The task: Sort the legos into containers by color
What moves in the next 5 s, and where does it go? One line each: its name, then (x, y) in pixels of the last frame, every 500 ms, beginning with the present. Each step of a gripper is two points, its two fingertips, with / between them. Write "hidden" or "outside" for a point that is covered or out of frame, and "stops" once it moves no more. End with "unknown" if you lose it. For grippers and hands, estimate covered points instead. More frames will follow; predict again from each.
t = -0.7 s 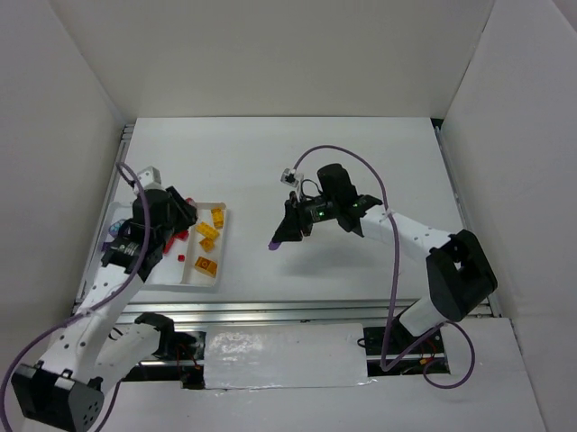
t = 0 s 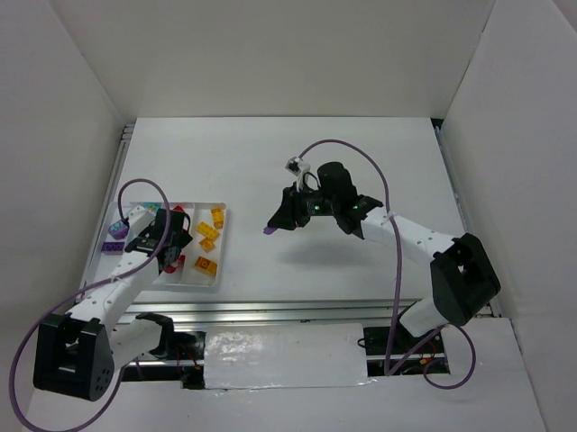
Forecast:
robot's left gripper: (155, 260)/(177, 239) (225, 224)/(251, 231) (262, 216)/(283, 240) (280, 231)/(284, 237) (278, 229)/(288, 244) (278, 233)/(283, 239) (275, 224)/(281, 230) (192, 197)/(198, 194) (112, 243)/(114, 236) (106, 262)/(108, 255) (107, 272)/(113, 243)
robot's right gripper: (268, 223)/(274, 219) (274, 204)/(280, 205) (277, 213)/(281, 215) (277, 223)/(280, 224) (274, 225)/(278, 225) (272, 226)/(277, 227) (264, 221)/(277, 224) (292, 199)/(308, 204) (293, 210)/(308, 215) (293, 219)/(307, 224) (291, 220)/(305, 225)

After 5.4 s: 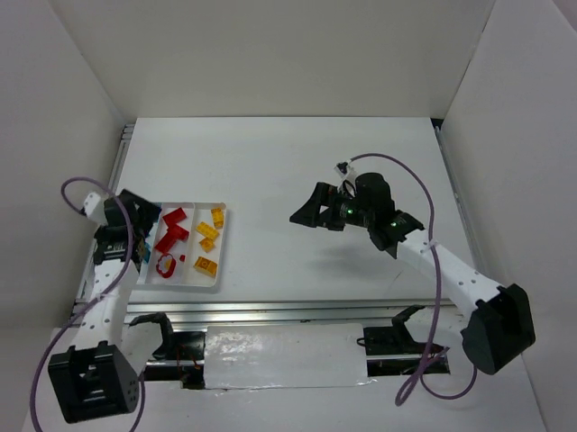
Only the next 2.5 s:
robot's left gripper: (134, 231)/(150, 206) (193, 210)/(226, 207) (67, 240)/(101, 226) (49, 265)/(85, 251) (58, 257)/(96, 244) (63, 255)/(101, 243)
robot's right gripper: (291, 217)/(310, 220) (361, 204)/(392, 205) (443, 245)/(471, 245) (456, 259)/(483, 259) (452, 257)/(479, 257) (440, 252)/(468, 253)

